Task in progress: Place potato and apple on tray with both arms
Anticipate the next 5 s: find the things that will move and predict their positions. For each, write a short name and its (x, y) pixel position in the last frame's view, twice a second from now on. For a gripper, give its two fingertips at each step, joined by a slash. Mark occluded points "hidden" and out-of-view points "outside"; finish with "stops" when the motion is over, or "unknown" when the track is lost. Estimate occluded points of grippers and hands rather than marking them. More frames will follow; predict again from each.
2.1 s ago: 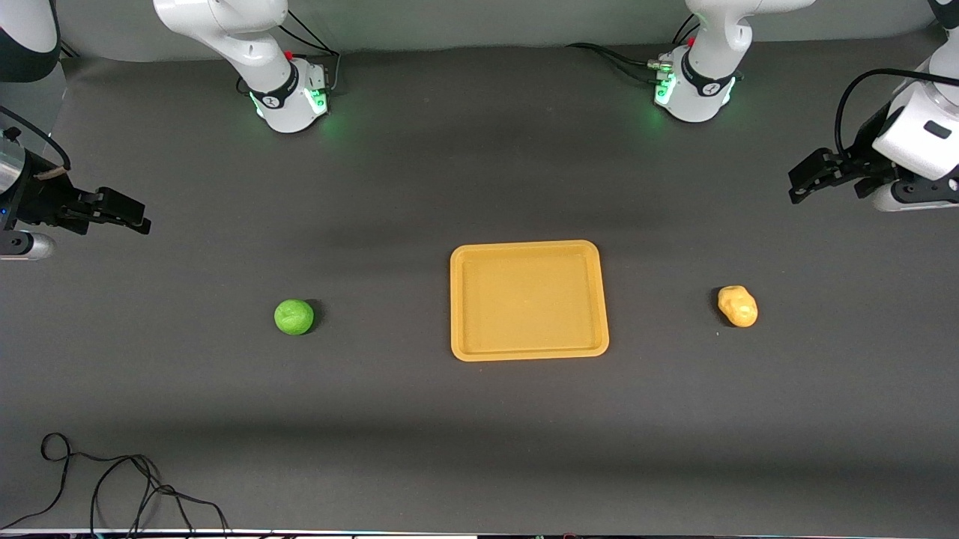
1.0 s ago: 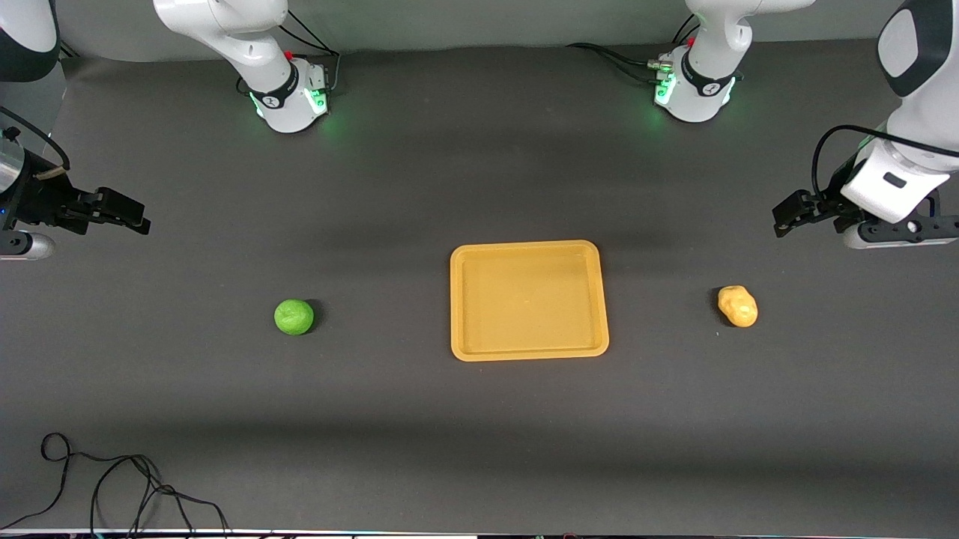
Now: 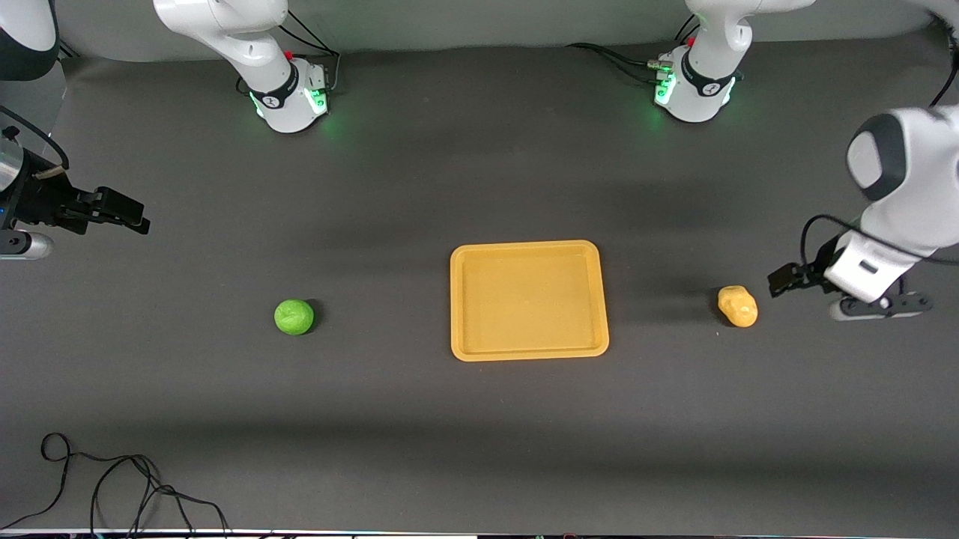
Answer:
yellow potato: (737, 305) (737, 305) (737, 305) (738, 305) (739, 305) (736, 304) (727, 305) (662, 294) (593, 281) (555, 282) (552, 287)
robot's left gripper: (775, 292)/(823, 288) (744, 327)/(787, 324) (721, 331)/(761, 330) (723, 321)/(763, 322) (729, 311)/(763, 312) (723, 310)/(755, 311) (721, 312)/(746, 313) (646, 300)/(671, 298) (581, 289)/(606, 282) (541, 299)/(564, 291) (543, 304)/(565, 296)

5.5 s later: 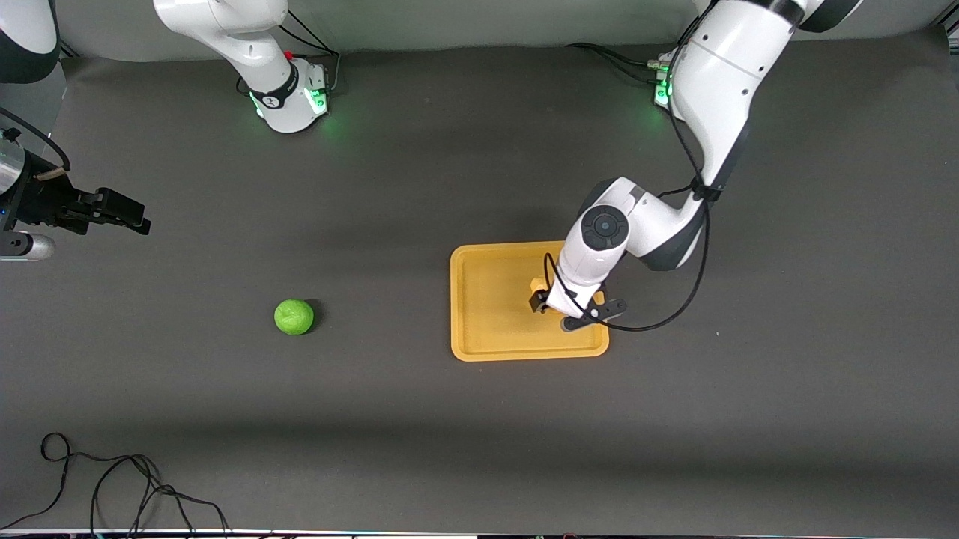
green apple: (294, 316) (294, 316) (294, 316) (294, 316) (294, 316) (294, 316) (294, 316) (289, 319) (267, 308) (381, 274) (467, 258)
robot's left gripper: (543, 309)/(579, 296) (623, 274)/(670, 264) (775, 208)/(833, 206) (845, 178)/(907, 178) (852, 172)/(916, 173) stops
robot's right gripper: (89, 229)/(146, 229) (84, 229)/(141, 229) (95, 254)/(149, 251) (227, 312)/(273, 311) (258, 317)/(298, 318) (268, 314)/(306, 316) (270, 316)/(308, 318) (274, 317)/(305, 319) (248, 306)/(284, 307) (361, 273)/(399, 273) (447, 252)/(482, 257)

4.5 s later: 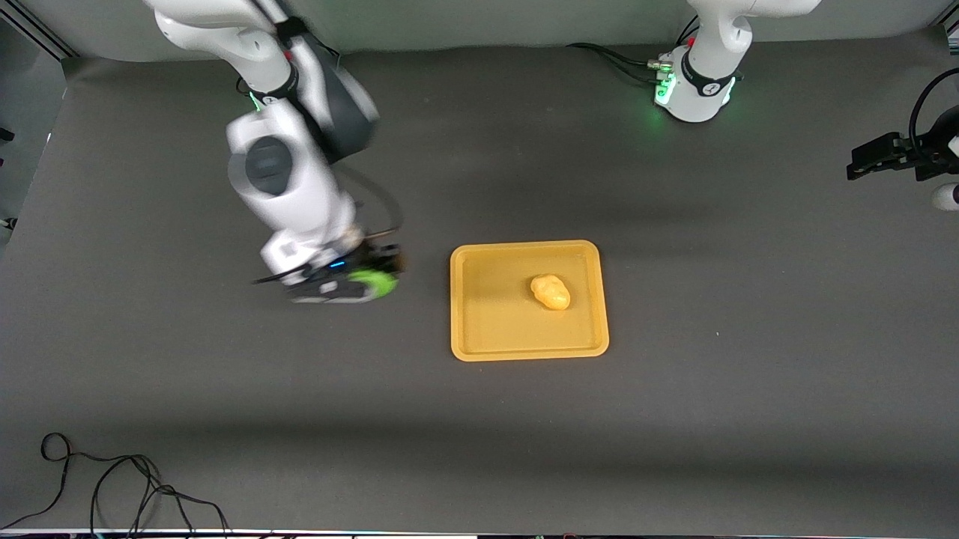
green apple: (375, 275) (465, 256) (481, 278) (489, 285) stops
robot's left gripper: (852, 173)/(916, 174) (852, 174)/(916, 174) (852, 174)/(916, 174) (853, 176)/(918, 177) (853, 176)/(918, 177) (852, 176)/(916, 177) (851, 177)/(916, 177) (849, 177)/(914, 177) (819, 178)/(881, 178) (762, 187)/(821, 182) (685, 208)/(739, 199)
robot's right gripper: (349, 277)/(387, 277) (444, 252)/(480, 257) (461, 274)/(493, 280) (471, 281)/(502, 286) (474, 284)/(505, 289) (472, 286)/(502, 292) (471, 285)/(510, 292) (446, 250)/(495, 261) (290, 232)/(349, 236) (139, 238)/(198, 240) (74, 233)/(132, 234)

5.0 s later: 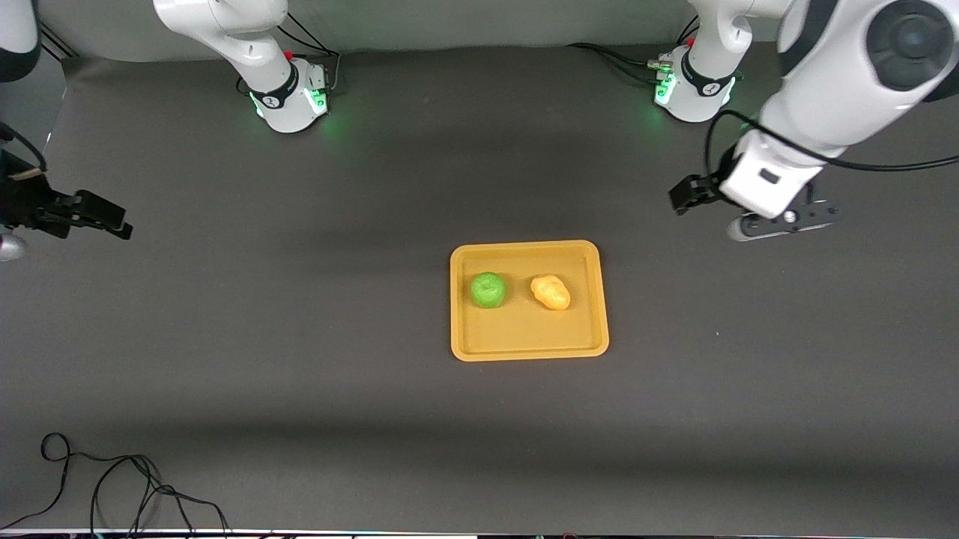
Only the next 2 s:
robot's left gripper: (680, 210)/(733, 200) (607, 237)/(654, 224) (682, 212)/(734, 202) (784, 175)/(842, 171) (836, 154)/(899, 152)

